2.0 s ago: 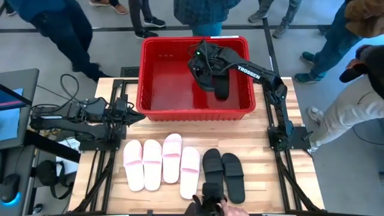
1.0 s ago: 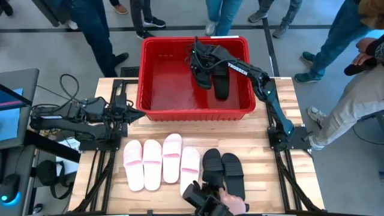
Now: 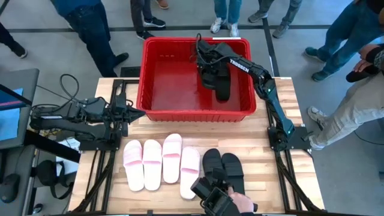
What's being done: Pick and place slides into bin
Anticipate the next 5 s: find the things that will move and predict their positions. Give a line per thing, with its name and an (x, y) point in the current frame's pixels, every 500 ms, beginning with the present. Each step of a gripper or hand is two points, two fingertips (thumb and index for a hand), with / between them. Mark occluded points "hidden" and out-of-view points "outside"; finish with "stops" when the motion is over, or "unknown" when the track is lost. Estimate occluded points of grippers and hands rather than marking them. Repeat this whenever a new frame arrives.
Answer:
black slide sandal: (208, 73) (208, 74) (207, 76) (205, 81) stops
human hand: (224, 191)/(230, 186) (223, 191)/(229, 186) (222, 192)/(228, 186) (218, 194)/(225, 187) (211, 198)/(218, 193) (209, 203)/(216, 197) (207, 207)/(214, 201) outside outside outside outside
robot's left gripper: (146, 114)/(146, 114) (146, 114)/(146, 114) (146, 114)/(146, 114) (146, 116)/(146, 116) (146, 116)/(146, 116) (146, 117)/(146, 117) (146, 117)/(146, 117) (146, 116)/(146, 116) (146, 117)/(146, 117) (146, 122)/(146, 122) (145, 125)/(145, 125)
robot's right gripper: (211, 68)/(211, 68) (211, 69)/(211, 69) (210, 70)/(210, 69) (209, 72)/(210, 68) (199, 77)/(199, 73) (194, 78)/(194, 74) (196, 82)/(197, 79) (195, 74)/(196, 69) (211, 70)/(212, 65) (223, 89)/(223, 83) (225, 109)/(225, 103)

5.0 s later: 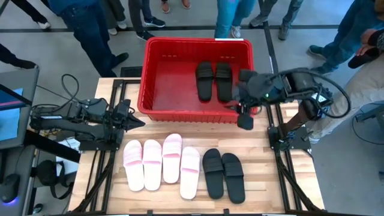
robot's left gripper: (145, 125)/(145, 125) (144, 126)/(144, 126) (143, 129)/(143, 129) stops
robot's right gripper: (225, 108)/(225, 101) (229, 130)/(230, 124) (228, 149)/(229, 143) (213, 158)/(215, 153) (201, 171)/(202, 165) (196, 177)/(197, 171) (226, 180)/(227, 174) (236, 180)/(236, 175) (235, 176)/(236, 171) (234, 175)/(235, 170) (233, 172)/(234, 170)

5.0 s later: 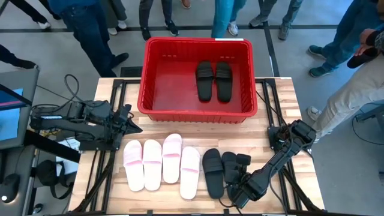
black slide sandal: (233, 176) (234, 176) (235, 177) (235, 179) (227, 174) (219, 167) (214, 152) (215, 131) (221, 110) (229, 91) (229, 86)
robot's left gripper: (142, 132)/(142, 132) (142, 131)/(142, 131) (143, 130)/(143, 130) (143, 130)/(143, 130) (143, 130)/(143, 130) (143, 130)/(143, 130) (143, 129)/(143, 129) (143, 129)/(143, 129) (143, 129)/(143, 129) (143, 127)/(143, 127) (145, 124)/(145, 124)
robot's right gripper: (233, 171)/(234, 170) (236, 169)/(236, 168) (240, 169)/(240, 169) (239, 166)/(239, 166) (230, 163)/(230, 163) (221, 155)/(221, 155) (214, 144)/(214, 144) (213, 122)/(213, 122) (223, 95)/(223, 95) (236, 80)/(236, 80) (238, 76)/(238, 76)

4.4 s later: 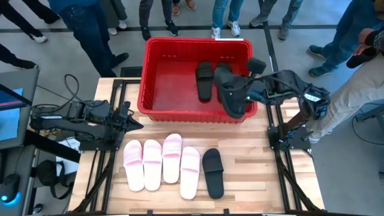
black slide sandal: (229, 92) (229, 87) (229, 82) (229, 77) (227, 76) stops
human hand: outside outside outside outside (255, 207)/(261, 202) (253, 200)/(259, 195) (250, 196)/(256, 191) (248, 194)/(254, 190) stops
robot's left gripper: (143, 128)/(143, 128) (145, 125)/(145, 125) (146, 121)/(146, 121) (146, 118)/(146, 118) (146, 117)/(146, 117) (146, 115)/(146, 115) (147, 116)/(147, 116) (150, 118)/(150, 118) stops
robot's right gripper: (233, 81)/(233, 81) (240, 77)/(240, 77) (235, 71)/(235, 71) (233, 69)/(233, 69) (229, 69)/(229, 69) (229, 64)/(229, 64) (227, 67)/(227, 67) (227, 66)/(227, 66) (228, 71)/(228, 69) (227, 73)/(228, 69) (226, 71)/(227, 65)

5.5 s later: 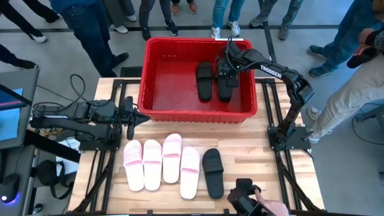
human hand: (249, 197)/(256, 190) (254, 205)/(262, 199) (259, 212)/(266, 206) outside outside outside outside outside outside outside outside
robot's right gripper: (227, 75)/(228, 68) (228, 76)/(228, 70) (230, 77)/(231, 71) (231, 99)/(232, 93) (225, 132)/(225, 127) (217, 160)/(217, 155) (214, 178)/(214, 173) (213, 179)/(213, 169) (212, 174)/(213, 165) (213, 173)/(214, 165) (212, 171)/(212, 163)

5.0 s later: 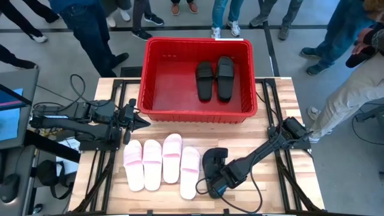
black slide sandal: (214, 173) (213, 172) (214, 170) (215, 169) (216, 170) (217, 171) (217, 170) (217, 164) (216, 151) (212, 139) (211, 127)
robot's right gripper: (212, 171)/(212, 163) (211, 168)/(212, 162) (213, 166)/(213, 162) (215, 164)/(215, 164) (216, 161)/(216, 161) (219, 162)/(219, 162) (220, 161)/(220, 161) (219, 155)/(219, 155) (218, 141)/(218, 141) (213, 127)/(213, 127) (211, 118)/(211, 118)

